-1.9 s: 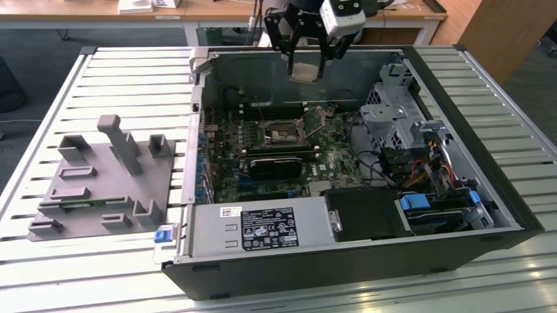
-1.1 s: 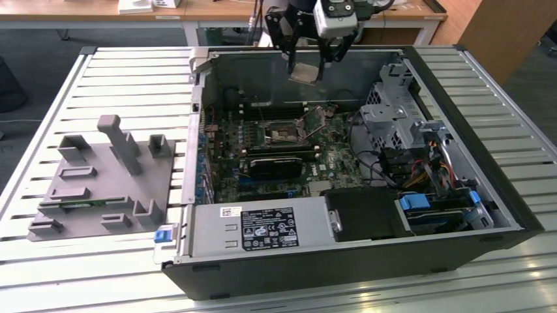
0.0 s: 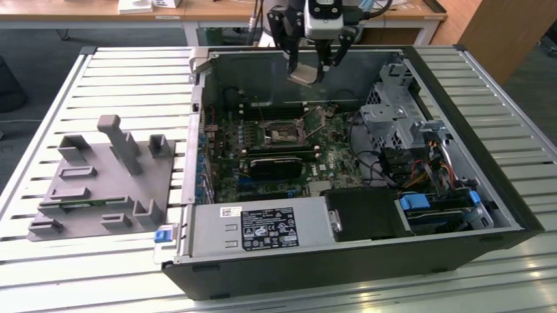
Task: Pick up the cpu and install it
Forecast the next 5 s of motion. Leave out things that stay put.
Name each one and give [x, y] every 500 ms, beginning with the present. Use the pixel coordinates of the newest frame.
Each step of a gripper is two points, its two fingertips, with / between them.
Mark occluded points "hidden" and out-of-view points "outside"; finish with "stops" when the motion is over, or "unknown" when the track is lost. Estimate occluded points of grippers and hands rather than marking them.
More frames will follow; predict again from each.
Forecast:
square silver CPU: [305, 75] [304, 75] [304, 76] [304, 76] [300, 77] [296, 78] [293, 79] stops
gripper: [318, 85]/[294, 77] [317, 86]/[295, 77] [317, 87]/[296, 77] [317, 88]/[297, 77] [313, 89]/[294, 77] [308, 90]/[290, 78] [305, 91]/[287, 78] [302, 92]/[285, 79] [301, 93]/[286, 79] stops

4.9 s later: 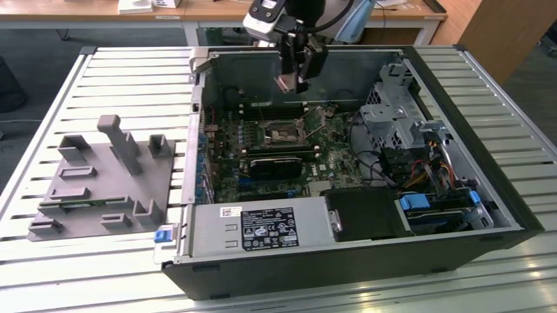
square silver CPU: [290, 82] [290, 83] [290, 84] [290, 85] [290, 87] [290, 89] [290, 91] stops
gripper: [300, 96]/[288, 81] [299, 97]/[289, 82] [297, 98]/[290, 83] [296, 99]/[290, 84] [295, 101]/[289, 85] [294, 104]/[289, 88] stops

